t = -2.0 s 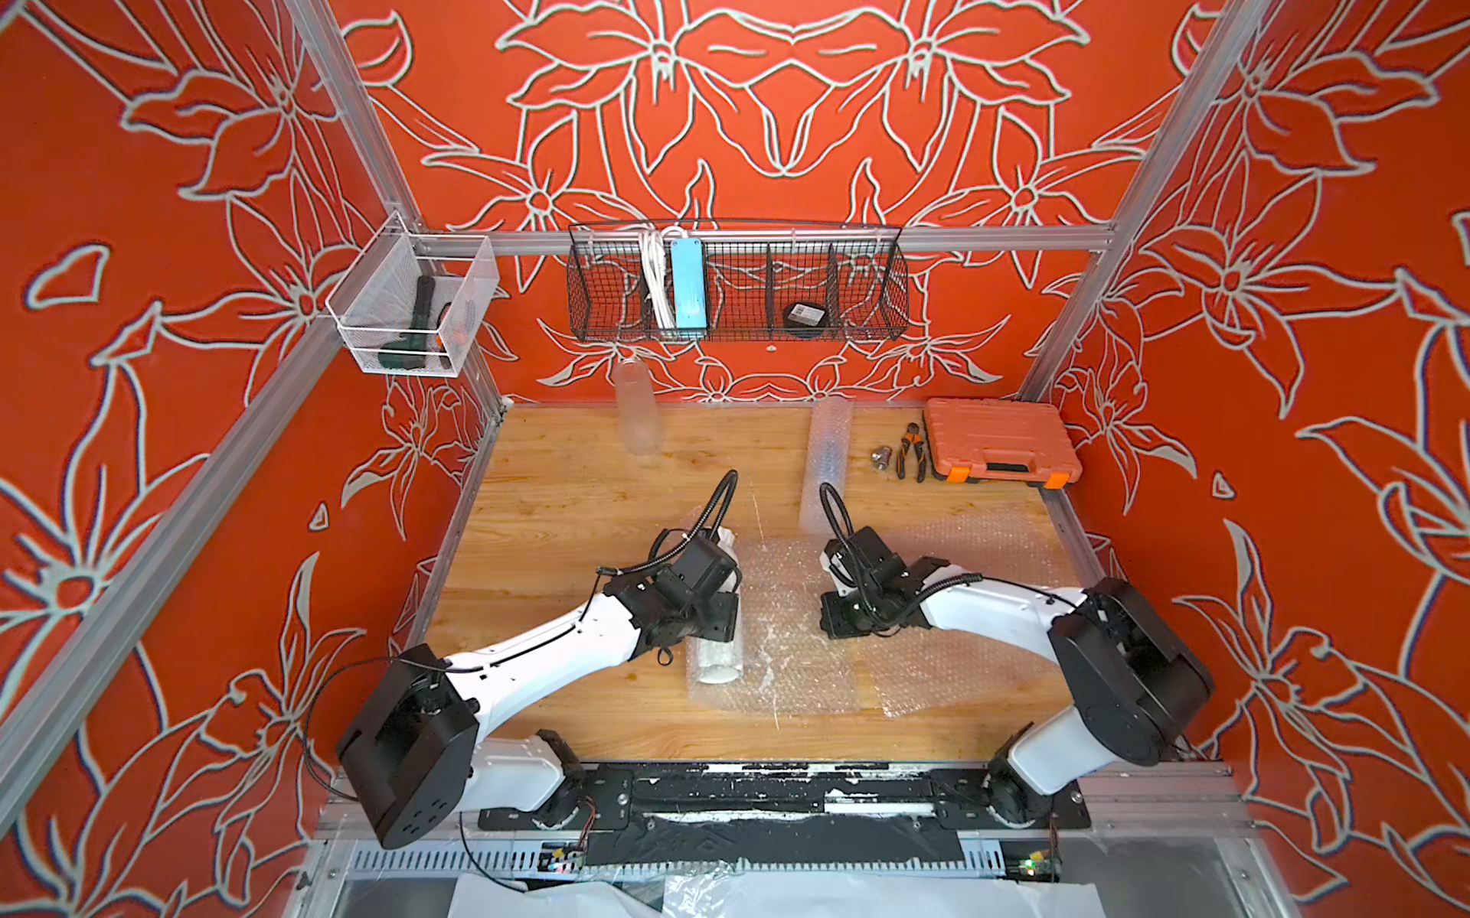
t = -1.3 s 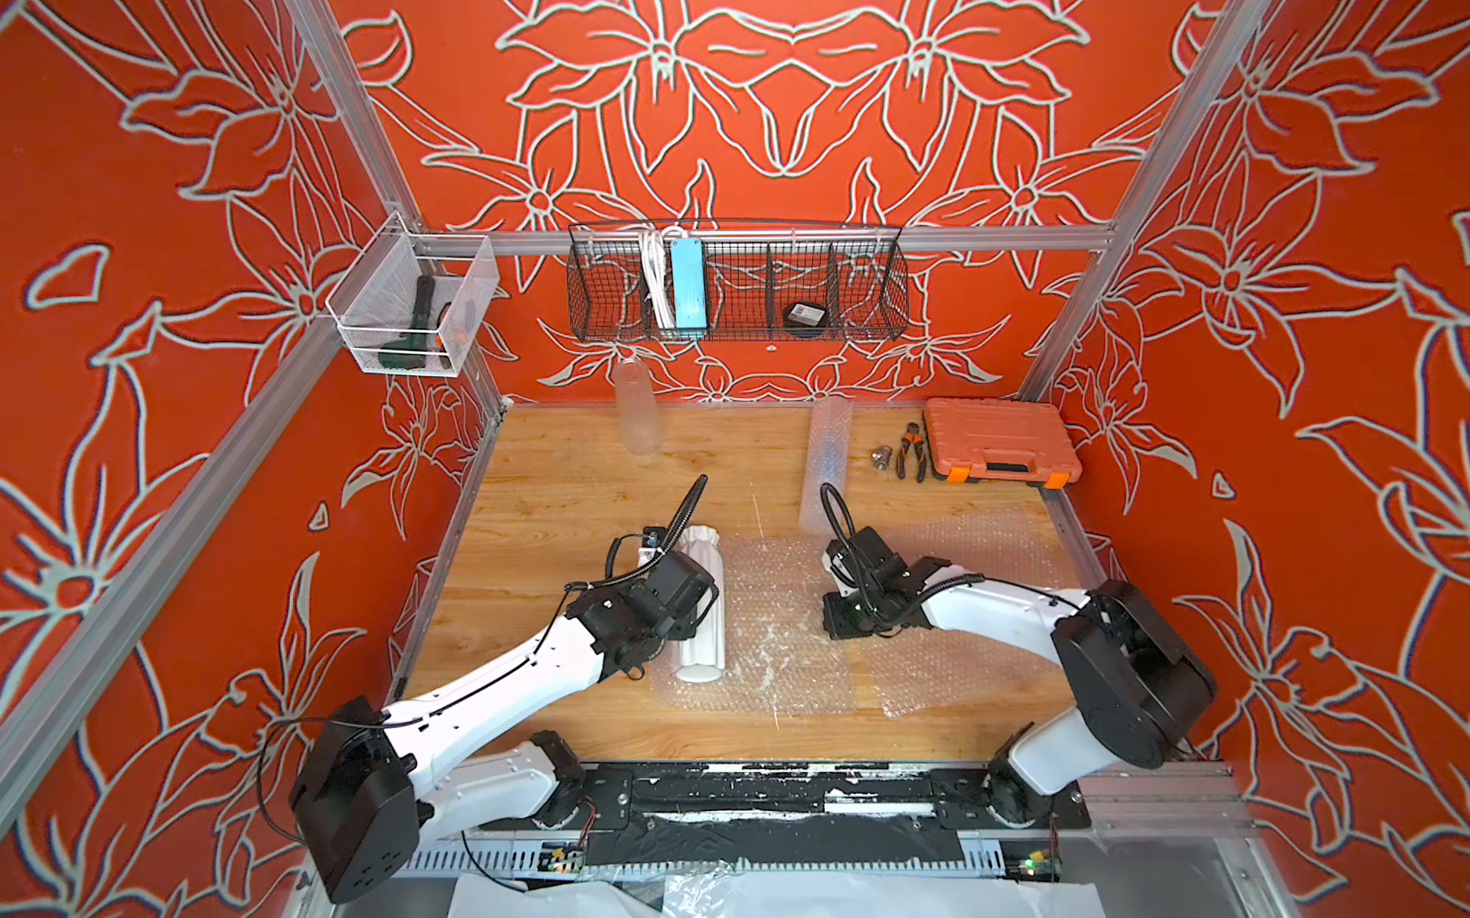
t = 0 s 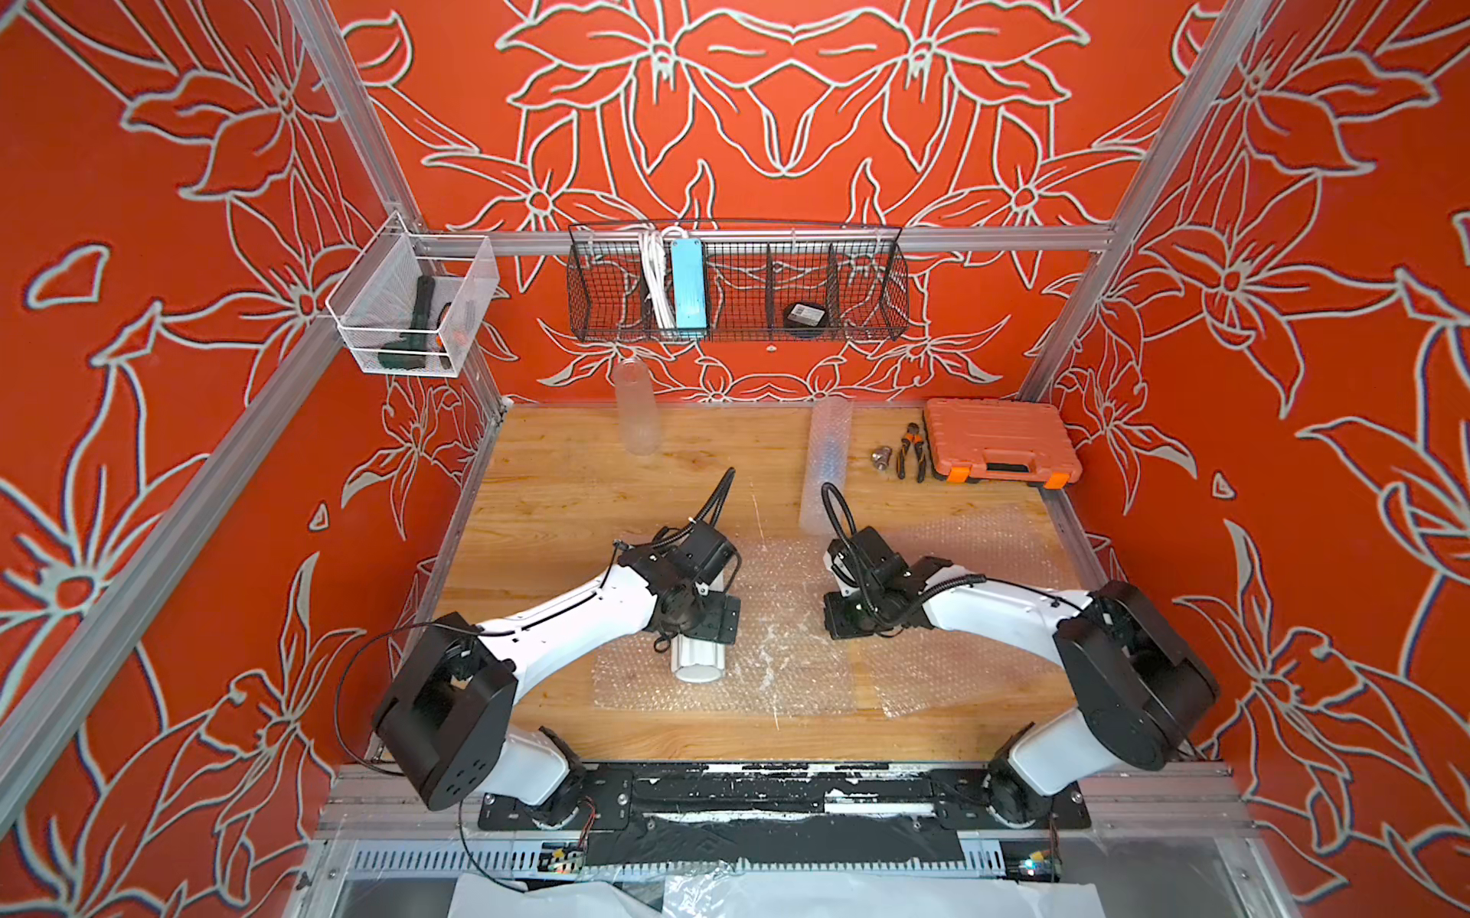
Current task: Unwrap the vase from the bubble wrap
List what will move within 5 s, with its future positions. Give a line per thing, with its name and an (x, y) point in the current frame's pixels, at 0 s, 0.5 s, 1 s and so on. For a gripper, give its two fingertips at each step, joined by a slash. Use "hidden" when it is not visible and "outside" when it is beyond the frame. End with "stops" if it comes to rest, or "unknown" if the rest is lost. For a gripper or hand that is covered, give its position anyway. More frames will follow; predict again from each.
white ribbed vase: (701, 606) (702, 608) (708, 598) (718, 581) (735, 569) (755, 570) (772, 573) (777, 574) stops
robot's left gripper: (674, 618)/(730, 626) (681, 621)/(727, 629) (676, 619)/(721, 626) (698, 598)/(738, 610) (720, 574)/(756, 595) (747, 577)/(774, 609) (764, 584)/(786, 621) (770, 576)/(790, 615) (769, 573)/(791, 611) (776, 552)/(803, 591) (782, 545)/(811, 582)
robot's right gripper: (825, 626)/(830, 625) (826, 626)/(830, 625) (826, 625)/(831, 624) (823, 616)/(833, 615) (813, 568)/(846, 555) (789, 545)/(819, 518) (773, 542)/(794, 512) (766, 542)/(783, 512) (758, 543)/(774, 514) (760, 548)/(782, 518) (760, 551)/(786, 520)

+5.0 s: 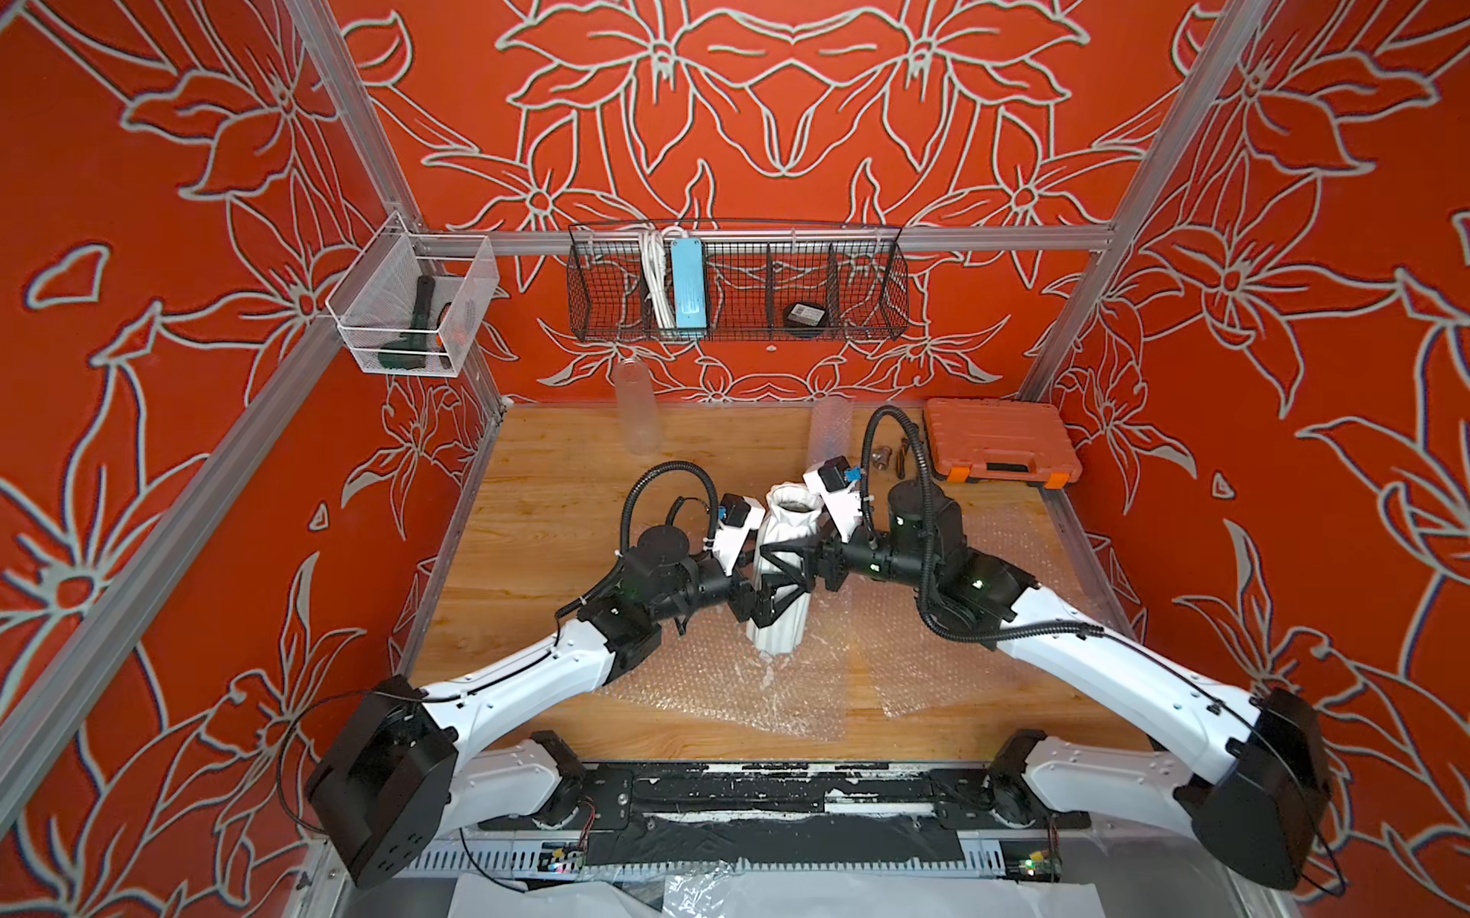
white ribbed vase: (786, 571) (788, 574) (763, 565) (714, 505) (644, 460) (598, 427) (584, 407) stops
robot's left gripper: (782, 545)/(812, 582) (786, 548)/(811, 580) (757, 541)/(790, 569) (698, 484)/(740, 504) (625, 436)/(670, 447) (581, 419)/(625, 423) (561, 387)/(604, 388) (572, 392)/(609, 392) (572, 388)/(609, 389) (566, 383)/(612, 383) (559, 385)/(606, 385)
robot's right gripper: (760, 551)/(786, 520) (761, 551)/(787, 521) (790, 532)/(831, 499) (816, 550)/(862, 522) (828, 567)/(875, 542) (832, 576)/(880, 551) (833, 582)/(883, 560) stops

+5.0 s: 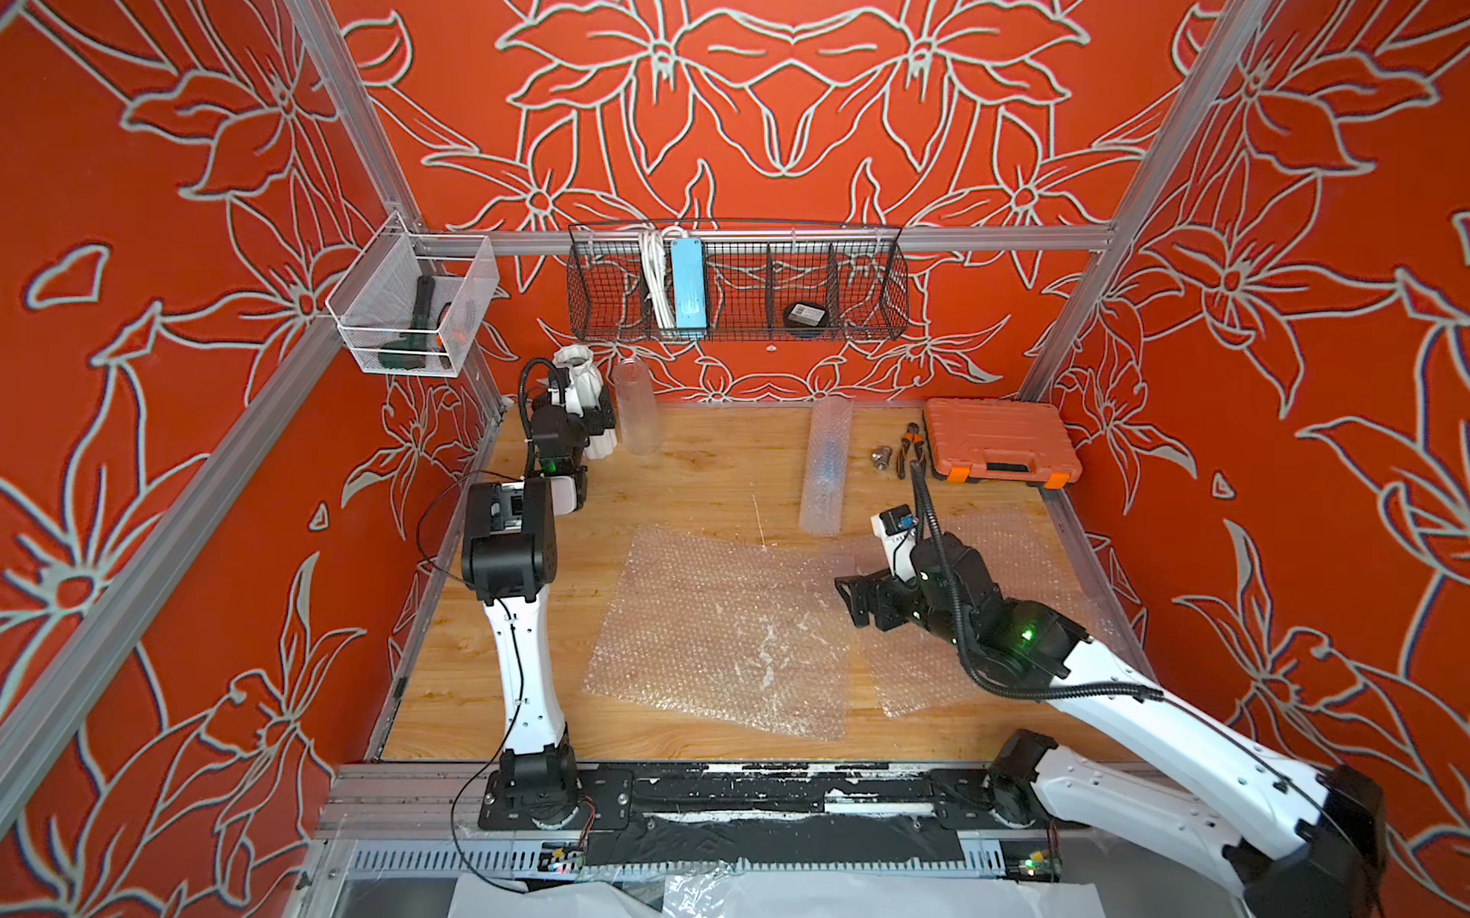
bubble wrap sheet: (726, 631) (726, 631) (726, 631) (726, 631) (726, 631) (726, 631) (723, 631) (736, 629) (811, 621) (880, 619) (928, 619)
robot's left gripper: (560, 385)/(607, 384) (548, 394)/(597, 391) (536, 402)/(587, 396) (530, 430)/(580, 415) (569, 474)/(617, 456) (595, 529)/(641, 515) (625, 571)/(667, 555) (618, 563)/(665, 553) stops
robot's right gripper: (838, 580)/(889, 562) (842, 586)/(892, 569) (841, 600)/(891, 585) (845, 619)/(894, 609) (843, 644)/(867, 643) (839, 648)/(854, 648) (836, 647)/(843, 648) (844, 626)/(846, 626) (927, 595)/(928, 594) (995, 574)/(996, 574) (1049, 572)/(1050, 572)

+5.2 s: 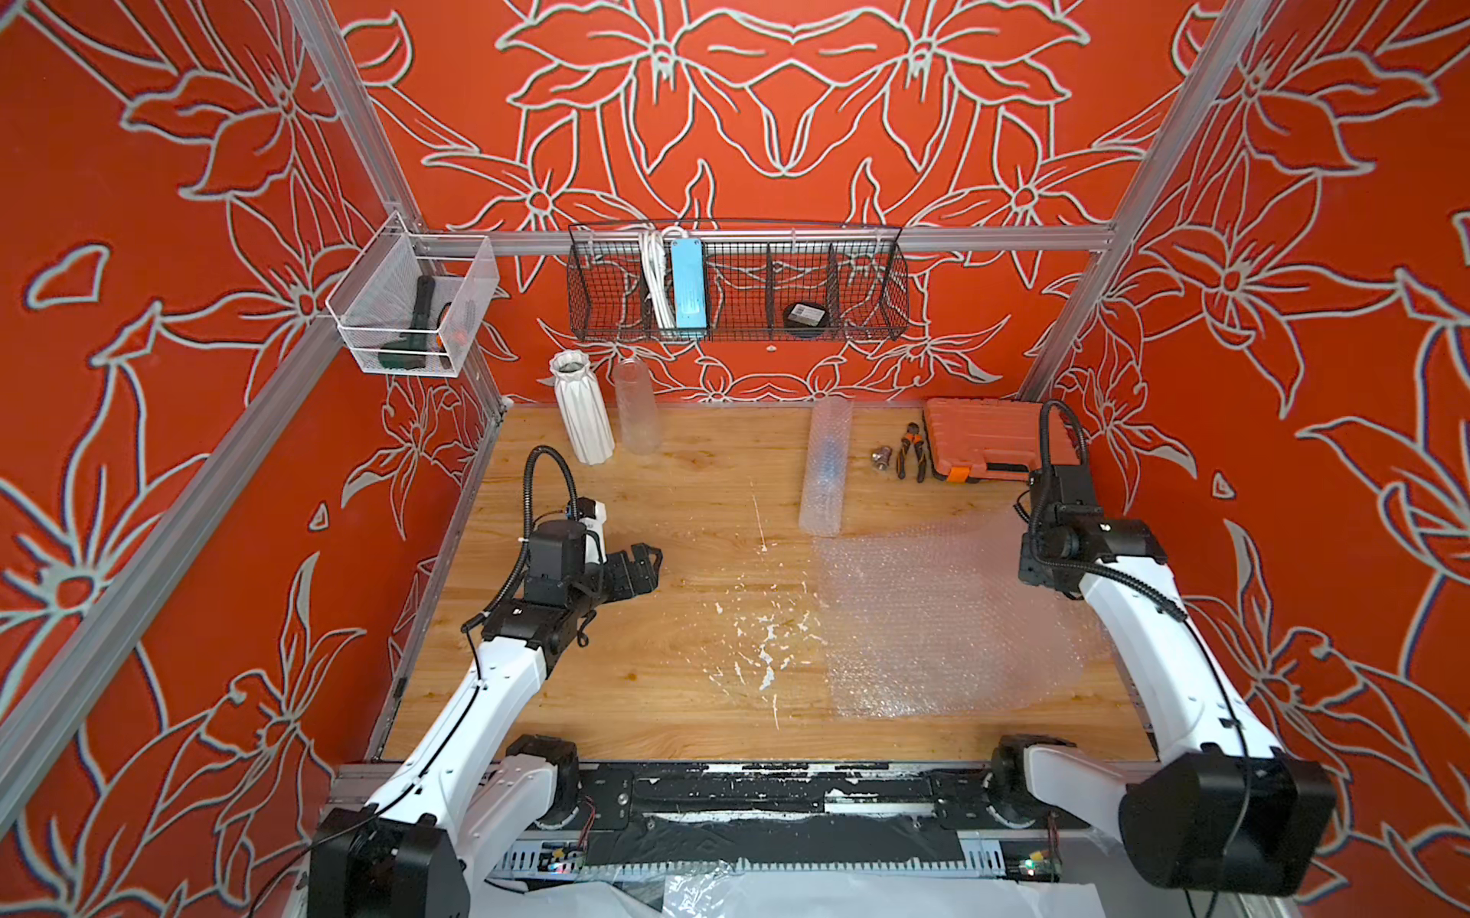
bubble-wrapped blue vase: (825, 466) (825, 466) (825, 466) (825, 466) (825, 466) (797, 464) (772, 489) (778, 490) (780, 491) (772, 513) (759, 561)
robot's left gripper: (612, 565)/(660, 554) (641, 572)/(685, 561) (744, 537)/(774, 533) (805, 506)/(828, 504) (807, 497)/(817, 497) (752, 497)/(760, 495) (743, 568)/(752, 567) (740, 564)/(760, 562) (763, 530)/(784, 528) (767, 542)/(768, 542) (747, 594)/(749, 594)
robot's right gripper: (1045, 567)/(1087, 574) (968, 516)/(1014, 530) (868, 504)/(894, 516) (836, 498)/(855, 509) (835, 493)/(853, 505) (834, 501)/(852, 513) (801, 509)/(816, 517) (785, 519)/(802, 527) (785, 515)/(801, 522) (784, 518)/(801, 526) (778, 548)/(796, 553)

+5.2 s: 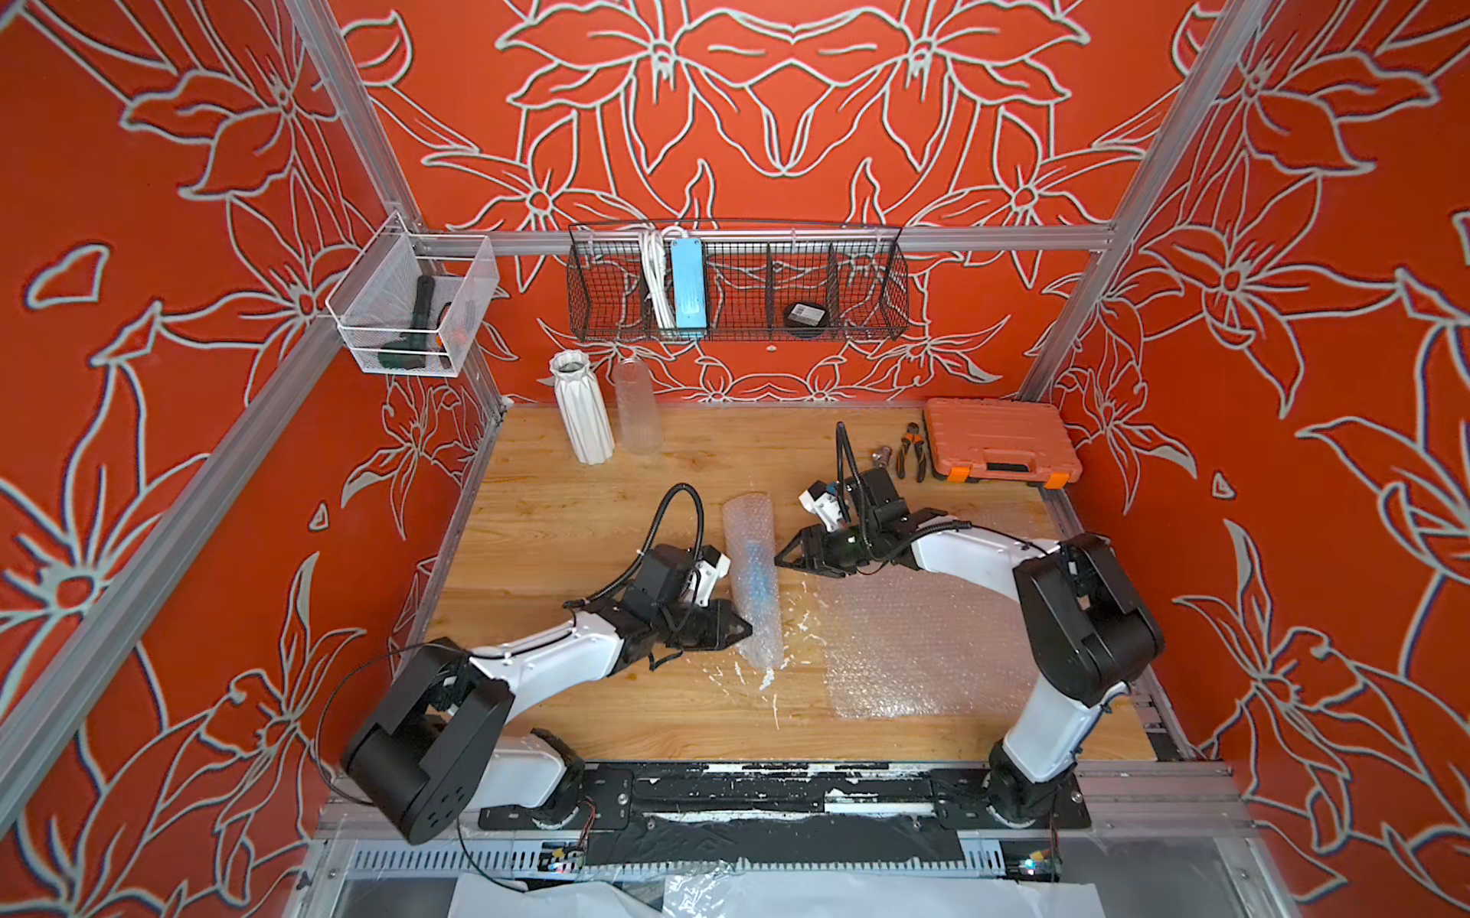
bubble-wrapped blue vase: (753, 581) (753, 610) stops
robot's left gripper: (749, 631)/(751, 631) (740, 673)/(747, 672) (726, 627)/(755, 627) (734, 579)/(764, 577) (734, 583)/(763, 582) stops
robot's right gripper: (775, 562)/(792, 567) (765, 589)/(780, 591) (770, 594)/(784, 594) (773, 588)/(788, 588) (763, 555)/(781, 554) (762, 568)/(781, 564) (757, 566)/(775, 561) (763, 566)/(778, 561) (765, 567)/(774, 563) (771, 565)/(773, 564) (781, 562)/(782, 561)

